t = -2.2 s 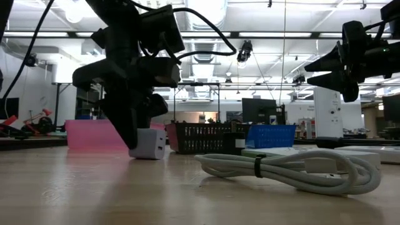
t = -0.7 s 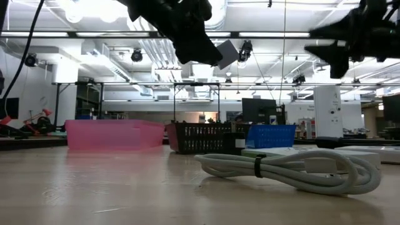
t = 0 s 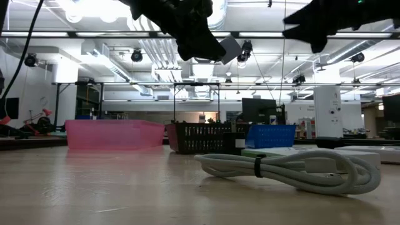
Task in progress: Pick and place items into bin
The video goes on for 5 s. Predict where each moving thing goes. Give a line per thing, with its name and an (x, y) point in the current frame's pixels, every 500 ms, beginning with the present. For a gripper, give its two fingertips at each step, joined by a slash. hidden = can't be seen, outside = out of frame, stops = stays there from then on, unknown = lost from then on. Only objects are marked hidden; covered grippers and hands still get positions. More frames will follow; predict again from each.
white USB charger: (229, 50) (226, 54) (226, 54) (226, 52) (225, 48) (225, 48) (233, 58) (247, 83) (258, 106) (262, 122) hidden
robot's left gripper: (220, 57)/(221, 52) (218, 59)/(220, 56) (218, 60)/(220, 56) (218, 59)/(220, 56) (218, 53)/(220, 49) (217, 54)/(219, 50) (209, 61)/(211, 57) (191, 72)/(195, 68) (190, 72)/(194, 67) (189, 74)/(194, 69) (195, 69)/(200, 62)
robot's right gripper: (282, 23)/(281, 33) (251, 28)/(251, 37) (233, 37)/(232, 47) (226, 42)/(223, 49) (226, 50)/(225, 53) (226, 52)/(226, 54) (236, 69)/(236, 70) (250, 88)/(251, 88) (259, 112)/(261, 112) (262, 129)/(265, 129) (258, 105)/(262, 105)

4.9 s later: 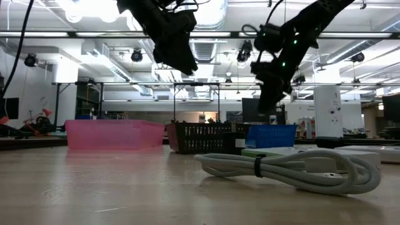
black power adapter: (234, 144) (234, 144) (234, 144) (234, 144) (234, 144) (234, 144) (235, 144) (243, 116) (242, 60) hidden hidden
black plastic basket: (208, 138) (208, 138) (208, 138) (208, 138) (206, 138) (200, 138) stops
robot's left gripper: (191, 72)/(195, 67) (223, 35)/(223, 23) (235, 74)/(233, 66) (243, 104)/(241, 96) (237, 116)/(234, 110) (234, 133)/(230, 130) (234, 133)/(231, 132) (237, 115)/(237, 113) (234, 59)/(238, 52) (211, 16)/(214, 7) (210, 3)/outside
robot's right gripper: (258, 110)/(263, 110) (256, 76)/(262, 79) (256, 75)/(262, 79) (257, 76)/(263, 80) (257, 77)/(263, 80) (257, 77)/(263, 80) (257, 77)/(263, 80) (257, 77)/(263, 80) (250, 63)/(253, 68) outside/(253, 1) outside

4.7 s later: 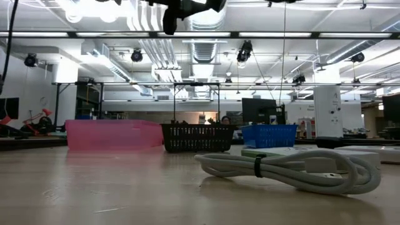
black power adapter: hidden hidden (225, 1) (226, 0) (226, 0) hidden hidden (225, 10) (233, 36) (242, 70) (252, 103)
robot's left gripper: (209, 6)/outside (214, 3)/outside (217, 1)/outside outside (218, 0)/outside outside outside (215, 9)/outside (212, 3)/outside (212, 9)/outside (212, 11)/outside
robot's right gripper: outside outside outside outside outside outside outside (226, 7)/(227, 8) (233, 33)/(234, 33) (246, 64)/(247, 65) (256, 101)/(256, 101)

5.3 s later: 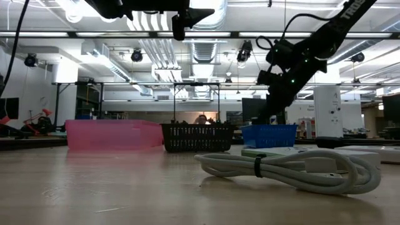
bundled white cable: (289, 171) (289, 171) (289, 171) (289, 171) (289, 171) (289, 171) (289, 171) (289, 171) (292, 171) (280, 153) (239, 107)
robot's left gripper: (212, 10)/outside (213, 12)/outside (215, 9)/outside (225, 4)/outside (222, 32)/(218, 4) (233, 62)/(216, 26) (243, 121)/(226, 95) (226, 147)/(208, 141) (229, 149)/(218, 146) (235, 152)/(230, 150) (184, 118)/(183, 117)
robot's right gripper: (257, 121)/(257, 121) (264, 129)/(264, 129) (260, 121)/(262, 123) (257, 71)/(259, 74) (260, 53)/(262, 56) stops

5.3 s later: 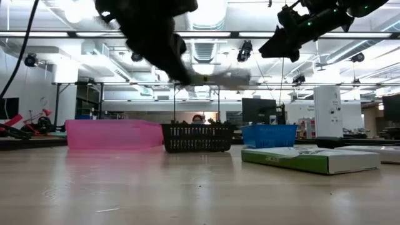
bundled white cable: (214, 79) (197, 73) (172, 74) (136, 101) (122, 120) hidden hidden hidden hidden hidden hidden
robot's left gripper: (191, 76)/(191, 75) (196, 52)/(196, 51) (157, 72)/(157, 72) (121, 94)/(121, 94) (106, 111)/(106, 111) (117, 100)/(116, 100) (169, 40)/(170, 33) (205, 2)/outside (199, 14)/(201, 5) (171, 19)/(172, 11) (185, 11)/outside
robot's right gripper: (258, 51)/(260, 55) (251, 28)/(251, 37) (249, 23)/(249, 34) (248, 27)/(248, 38) (248, 27)/(247, 38) (248, 27)/(247, 38) (248, 28)/(248, 38) (251, 33)/(251, 47) (259, 8)/(257, 33) (260, 23)/(265, 47) (258, 30)/(263, 53)

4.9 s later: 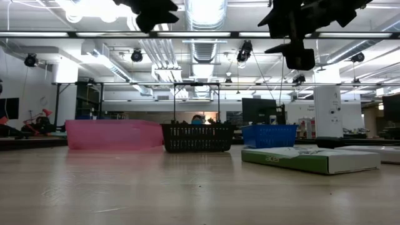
green and white Acer box: (311, 160) (311, 160) (311, 160) (311, 160) (311, 160) (311, 160) (311, 160) (309, 160) (302, 161) (297, 162) (297, 162)
robot's left gripper: (178, 19)/(177, 9) (219, 12)/(211, 2) (275, 50)/(274, 42) (240, 54)/(239, 46) (224, 68)/(221, 61) (179, 83)/(173, 78) (134, 77)/(125, 72) (124, 51)/(118, 47) (118, 40)/(112, 35) stops
robot's right gripper: (259, 28)/(264, 51) (251, 55)/(259, 69) (258, 63)/(265, 74) (286, 57)/(278, 72) (313, 91)/(295, 101) (315, 120)/(315, 120) (310, 137)/(310, 137) (316, 149)/(316, 149) (294, 143)/(294, 143) (260, 125)/(260, 125) (298, 147)/(298, 147)

